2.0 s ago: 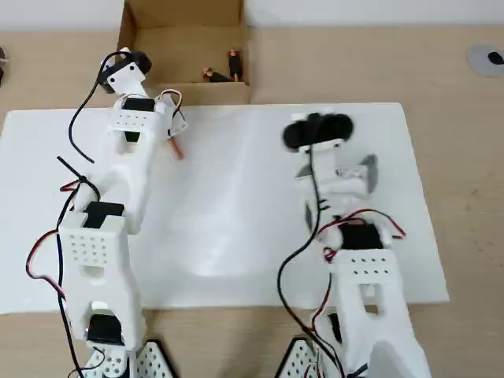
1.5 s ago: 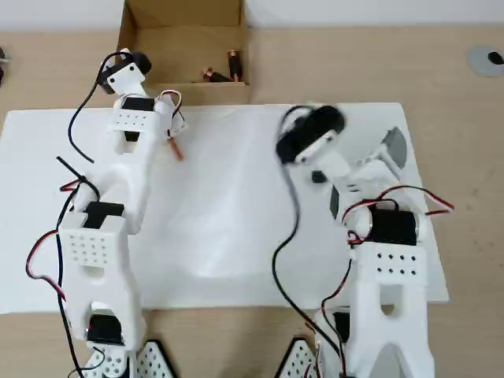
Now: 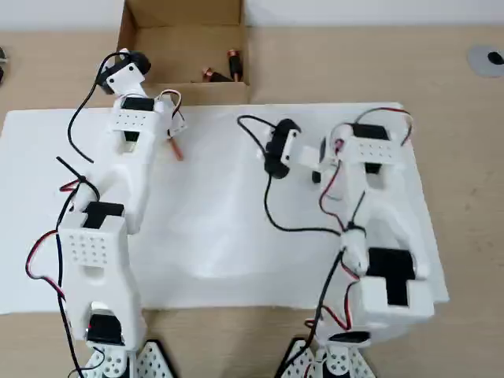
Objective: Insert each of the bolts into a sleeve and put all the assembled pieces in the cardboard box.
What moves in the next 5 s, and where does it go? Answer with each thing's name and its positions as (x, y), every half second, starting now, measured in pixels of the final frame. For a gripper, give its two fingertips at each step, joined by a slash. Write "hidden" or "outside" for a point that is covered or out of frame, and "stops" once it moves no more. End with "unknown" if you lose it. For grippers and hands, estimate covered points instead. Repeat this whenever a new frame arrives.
black sleeve: (324, 176) hidden (324, 176) (324, 176) hidden hidden hidden (328, 177) (329, 180) (330, 186) hidden
right gripper: (336, 185)/(354, 142) (330, 191)/(339, 149) (337, 187)/(341, 148) (335, 185)/(337, 147) (327, 189)/(329, 153) (331, 189)/(333, 154) (333, 189)/(335, 157) (333, 189)/(335, 161) (334, 188)/(335, 169) (334, 186)/(335, 174) (339, 170)/(343, 158)

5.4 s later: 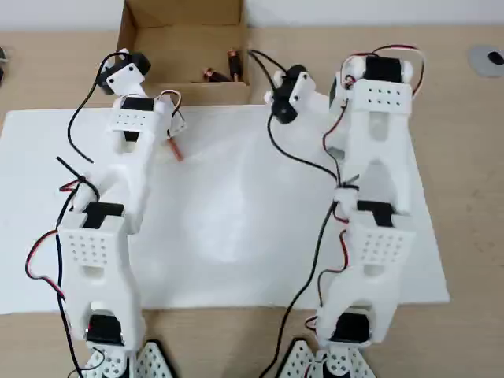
copper bolt: (171, 142) (171, 142) (171, 143) (171, 143) (171, 143) (171, 144) (171, 144) (171, 144) (172, 145) (179, 147) (186, 150)
left gripper: (161, 135)/(171, 131) (161, 135)/(171, 131) (161, 137)/(171, 132) (161, 137)/(171, 132) (161, 137)/(171, 132) (161, 138)/(171, 133) (161, 138)/(171, 133) (161, 138)/(171, 133) (163, 138)/(173, 134) (171, 140)/(181, 137) (179, 142)/(189, 140)
right gripper: (344, 155)/(351, 142) (342, 177)/(350, 155) (343, 187)/(353, 161) (337, 179)/(347, 150) (332, 193)/(341, 164) (329, 197)/(335, 178) (331, 184)/(338, 171) (336, 161)/(346, 149) (334, 141)/(346, 132) (302, 135)/(315, 128) (270, 130)/(284, 125)

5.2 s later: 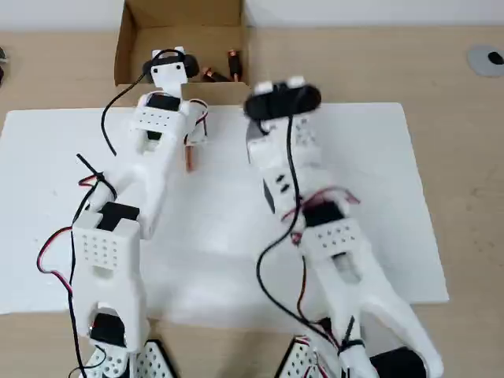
copper bolt: (188, 151) (189, 134) (189, 118) (199, 104) (217, 92) (223, 67) (221, 34) (205, 58) hidden (176, 111) (171, 111)
left gripper: (182, 143)/(192, 142) (183, 125)/(193, 124) (183, 107)/(195, 107) (193, 92)/(205, 92) (209, 79)/(222, 80) (215, 56)/(228, 57) (214, 27)/(228, 28) (197, 49)/(210, 49) (179, 71)/(191, 69) (170, 92)/(181, 89) (163, 102)/(174, 98)
right gripper: (257, 128)/(272, 124) (241, 138)/(256, 131) (225, 148)/(240, 138) (220, 151)/(236, 140) (222, 148)/(238, 139) (222, 147)/(239, 139) (221, 147)/(239, 139) (221, 147)/(239, 139) (221, 147)/(239, 139) stops

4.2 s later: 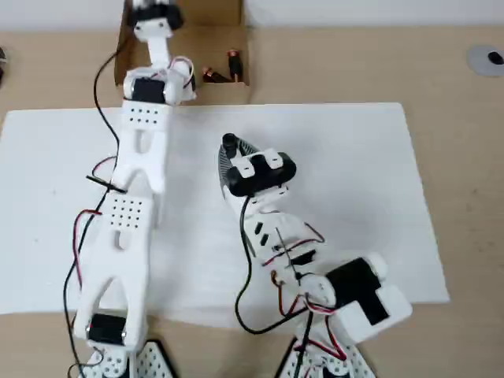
copper bolt: hidden (176, 111) (168, 110) (160, 117) (153, 154) (151, 128) (178, 141) (188, 144) (187, 141) (187, 139) (198, 149)
black sleeve: (230, 144) (230, 148) (230, 148) (230, 148) (230, 149) (230, 150) (223, 155) (218, 158) (215, 159) stops
left gripper: (172, 76)/(184, 74) (168, 103)/(179, 99) (159, 101)/(171, 97) (151, 107)/(163, 103) (142, 146)/(155, 141) (137, 127)/(154, 120) (165, 138)/(181, 133) (174, 141)/(191, 137) (172, 139)/(190, 133) (171, 138)/(190, 132) (185, 147)/(202, 142)
right gripper: (221, 147)/(239, 139) (221, 151)/(239, 143) (221, 151)/(239, 143) (221, 152)/(239, 144) (221, 153)/(239, 145) (221, 154)/(239, 146) (215, 159)/(231, 150) (210, 162)/(225, 151) (206, 163)/(222, 152) stops

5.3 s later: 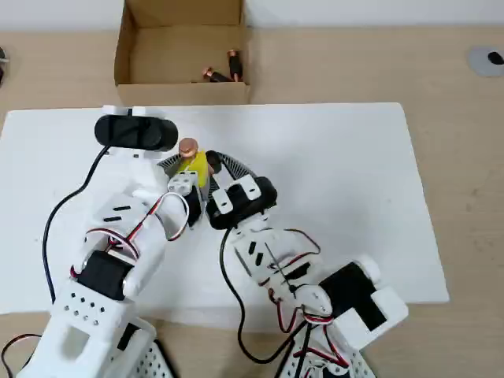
copper bolt: (198, 158) (198, 148) (198, 145) (198, 144) (200, 150) (202, 156) (203, 159) (204, 160) (204, 161) (202, 161) (199, 162)
black sleeve: (213, 161) (213, 161) (213, 161) (213, 162) (214, 164) (215, 166) (215, 166) (215, 166) (214, 167) (212, 169) (211, 171)
left gripper: (187, 154)/(203, 150) (184, 145)/(202, 141) (184, 142)/(202, 136) (184, 143)/(201, 136) (187, 149)/(203, 144) (190, 156)/(206, 151) (192, 160)/(212, 157) (194, 164)/(220, 161) (195, 166)/(225, 163) (191, 159)/(218, 157) (187, 152)/(210, 150)
right gripper: (206, 165)/(220, 154) (206, 165)/(220, 154) (206, 165)/(220, 154) (206, 165)/(220, 154) (207, 167)/(221, 156) (208, 169)/(222, 158) (208, 170)/(222, 158) (207, 170)/(222, 158) (207, 171)/(221, 159) (205, 173)/(219, 160) (203, 175)/(217, 162)

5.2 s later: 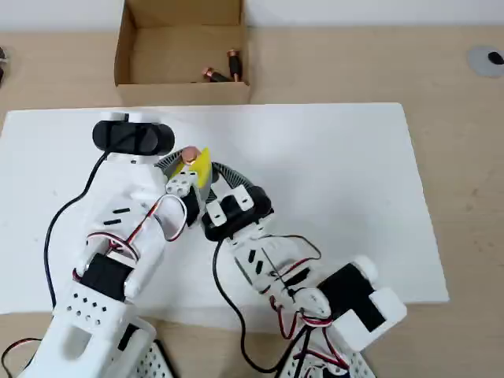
copper bolt: (198, 162) (205, 168) (211, 173) (231, 146) hidden hidden hidden hidden hidden hidden (224, 68)
black sleeve: (210, 172) (211, 173) (212, 175) (232, 149) hidden hidden hidden hidden hidden hidden (220, 63)
left gripper: (185, 150)/(207, 148) (160, 134)/(183, 129) (134, 118)/(160, 109) (116, 142)/(121, 141) (133, 174)/(139, 174) (150, 189)/(156, 189) (154, 191)/(160, 191) (155, 191)/(161, 191) (155, 191)/(161, 191) (149, 196)/(154, 196) (144, 199)/(150, 199)
right gripper: (202, 176)/(217, 163) (203, 177)/(218, 164) (203, 178)/(219, 164) (220, 135)/(238, 125) (212, 66)/(228, 60) (202, 40)/(217, 36) (206, 47)/(221, 43) (208, 50)/(228, 46) (211, 52)/(236, 46) (250, 78)/(276, 71) (279, 97)/(305, 89)

